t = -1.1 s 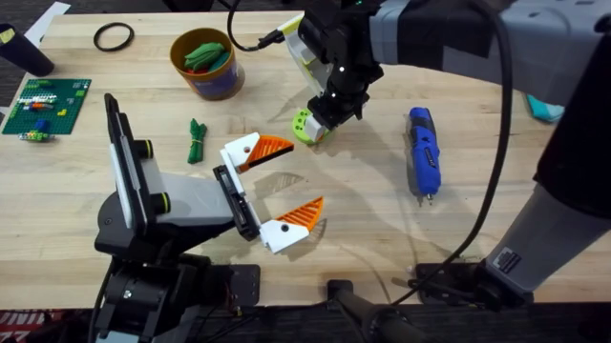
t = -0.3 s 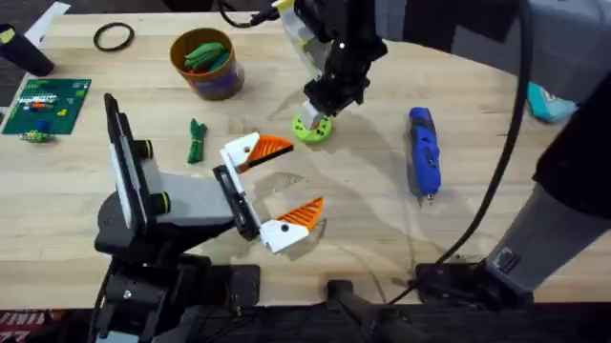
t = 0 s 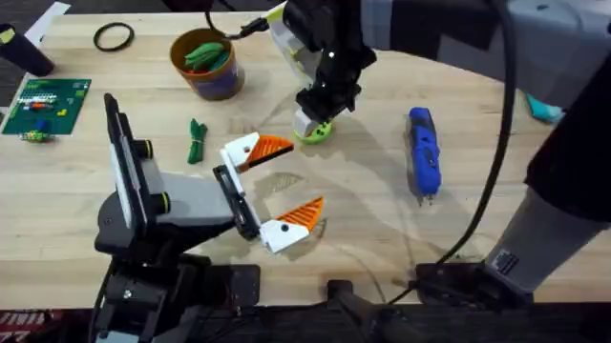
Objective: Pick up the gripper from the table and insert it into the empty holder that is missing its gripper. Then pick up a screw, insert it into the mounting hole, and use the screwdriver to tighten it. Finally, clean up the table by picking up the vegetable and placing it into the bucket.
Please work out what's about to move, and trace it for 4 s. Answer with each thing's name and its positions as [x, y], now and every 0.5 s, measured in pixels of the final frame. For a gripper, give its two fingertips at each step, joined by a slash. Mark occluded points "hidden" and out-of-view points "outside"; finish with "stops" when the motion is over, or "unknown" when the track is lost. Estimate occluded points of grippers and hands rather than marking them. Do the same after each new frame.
robot's right gripper: [311, 131]/[325, 120] [312, 136]/[326, 125] [313, 136]/[326, 126] [318, 133]/[324, 128] [318, 133]/[323, 129] [320, 131]/[320, 131] [320, 131]/[320, 131] [318, 110]/[318, 110] [321, 62]/[321, 62]

